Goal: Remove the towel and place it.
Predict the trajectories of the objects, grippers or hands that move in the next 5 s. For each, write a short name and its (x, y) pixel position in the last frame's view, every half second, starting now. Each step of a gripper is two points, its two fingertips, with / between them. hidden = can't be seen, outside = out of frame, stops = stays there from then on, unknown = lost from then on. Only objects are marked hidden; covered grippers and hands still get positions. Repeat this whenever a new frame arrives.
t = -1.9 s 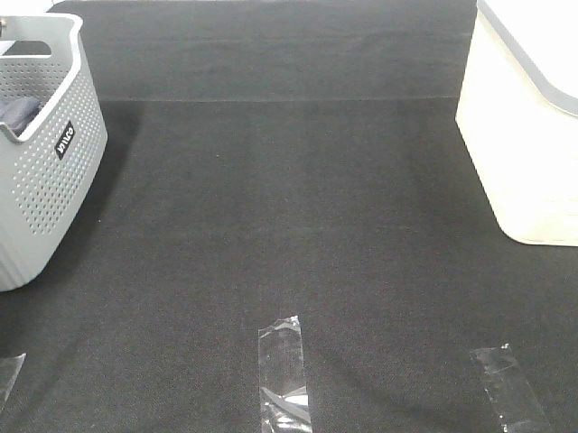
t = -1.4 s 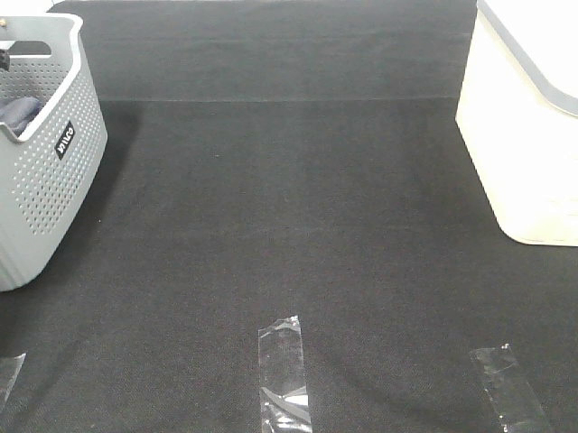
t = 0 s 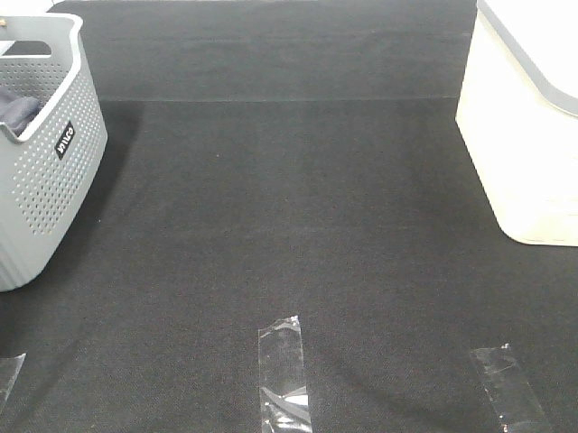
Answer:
grey towel: (15, 111) (44, 79) (73, 47) (116, 59) (160, 85) (190, 93) (215, 94) (231, 96) (239, 97) (240, 101) (245, 94)
right gripper: outside outside outside outside (483, 242)/(515, 200) (439, 218)/(469, 187) (378, 185)/(406, 168) (351, 186)/(374, 171) (317, 195)/(347, 175) (302, 192)/(320, 179) (345, 143)/(349, 138)

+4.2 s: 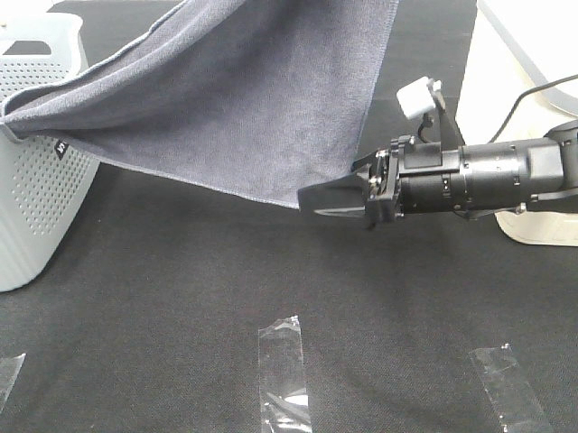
grey towel: (240, 97) (239, 103) (250, 86) (261, 67) (239, 113) (278, 95) (327, 65) (318, 65) (312, 47) (334, 75) (325, 79)
right gripper: (299, 199)/(336, 177) (304, 188)/(310, 181) (376, 111)/(379, 106) (453, 29)/(456, 24) outside outside outside outside outside outside outside

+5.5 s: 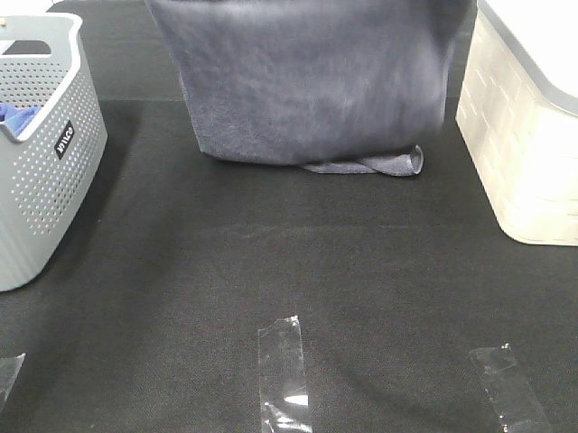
grey towel: (313, 81) (332, 129) (323, 205) (336, 300) (336, 306) stops
left gripper: outside (158, 97)/(165, 97) (133, 188)/(142, 188) outside outside outside (101, 406)/(203, 383) (84, 213)/(172, 213) (115, 156)/(186, 159) (159, 141)/(212, 142) (181, 150)/(222, 149)
right gripper: outside (464, 102)/(471, 105) (515, 209)/(521, 215) outside outside outside outside (491, 185)/(553, 196) (460, 154)/(515, 162) (421, 115)/(467, 121) (417, 113)/(463, 118)

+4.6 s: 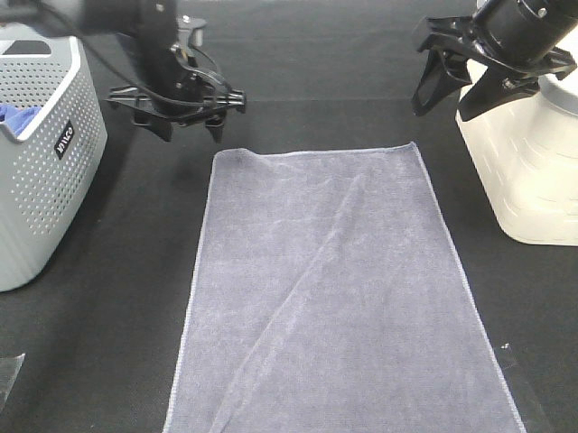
grey towel: (336, 309) (336, 309) (336, 309) (336, 309) (334, 307) (322, 302) (317, 301) stops
left gripper: (168, 142)/(219, 143) (183, 152)/(223, 152) (194, 163)/(225, 164) (196, 165)/(226, 166) (206, 163)/(212, 163) (185, 143)/(190, 143) (177, 138)/(182, 138) (170, 140)/(176, 140) (174, 148)/(179, 148) (175, 148)/(180, 148) (177, 141)/(182, 141)
right gripper: (417, 115)/(462, 120) (417, 113)/(463, 118) (417, 112)/(463, 117) (417, 112)/(463, 117) (416, 111)/(462, 116) (406, 101)/(451, 107) (350, 82)/(391, 80) (358, 125)/(395, 118) (360, 153)/(393, 144) (370, 160)/(385, 157) (376, 146)/(382, 144)

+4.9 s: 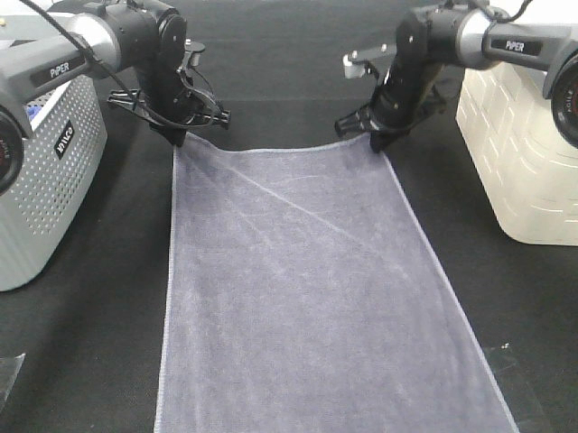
grey towel: (315, 302) (316, 285) (312, 265) (305, 254) (307, 263) (307, 272) (307, 277) stops
left gripper: (176, 146)/(182, 146) (183, 110)/(188, 110) (187, 70)/(191, 70) (190, 39)/(194, 40) (196, 73)/(201, 74) (198, 90)/(203, 92) (185, 106)/(204, 108) (174, 77)/(200, 84) outside outside outside
right gripper: (375, 152)/(380, 150) (386, 106)/(391, 105) (391, 68)/(396, 67) (384, 54)/(388, 54) (386, 70)/(390, 71) (382, 84)/(387, 85) (378, 104)/(393, 112) (387, 85)/(414, 83) outside outside outside

